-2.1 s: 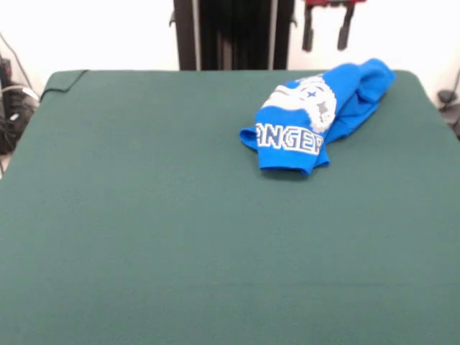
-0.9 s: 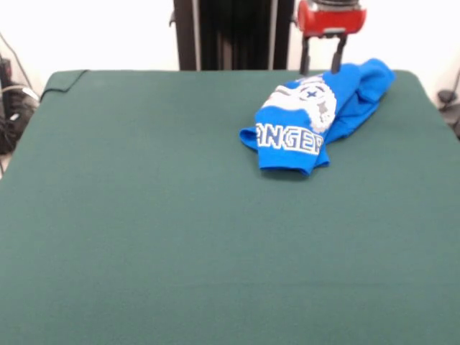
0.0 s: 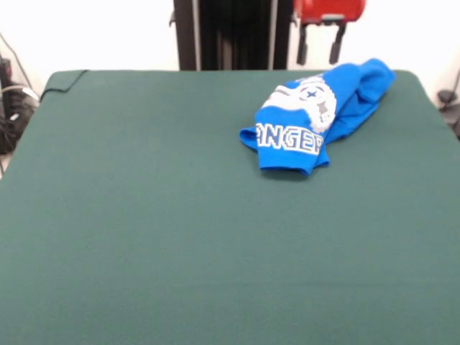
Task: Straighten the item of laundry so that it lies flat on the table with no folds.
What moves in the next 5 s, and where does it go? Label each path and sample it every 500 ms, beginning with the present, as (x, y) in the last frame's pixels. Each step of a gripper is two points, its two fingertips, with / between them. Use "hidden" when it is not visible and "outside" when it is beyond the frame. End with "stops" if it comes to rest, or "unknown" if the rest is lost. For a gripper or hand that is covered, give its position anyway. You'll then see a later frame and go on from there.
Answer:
gripper: (332, 63)/(309, 63) (344, 52)/(320, 52) (362, 62)/(337, 61) (343, 88)/(318, 86) (328, 100)/(304, 97) (332, 108)/(309, 105) (347, 127)/(322, 124) (346, 138)/(319, 134) (317, 159)/(291, 153) (298, 169)/(275, 163) (291, 169)/(286, 168)

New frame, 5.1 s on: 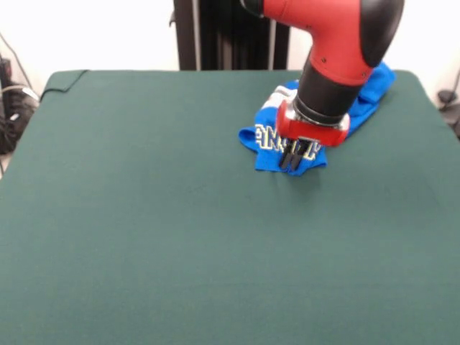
blue printed T-shirt: (317, 118) (317, 119) (325, 123) (295, 171) (210, 186) (182, 235) (193, 248) (205, 248) (199, 246) stops
gripper: (289, 169)/(289, 169) (287, 171)/(287, 171) (262, 165)/(262, 165) (237, 128)/(237, 128) (198, 38)/(198, 38) (71, 187)/(71, 187) (142, 213)/(142, 213) (242, 217)/(228, 217) (287, 213)/(257, 211) (283, 205)/(253, 200) (319, 196)/(290, 192)

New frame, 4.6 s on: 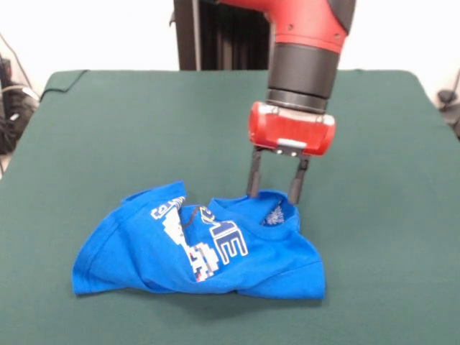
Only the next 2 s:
gripper: (290, 203)/(260, 198) (323, 195)/(294, 191) (315, 196)/(288, 192) (288, 203)/(262, 197) (290, 202)/(265, 196)

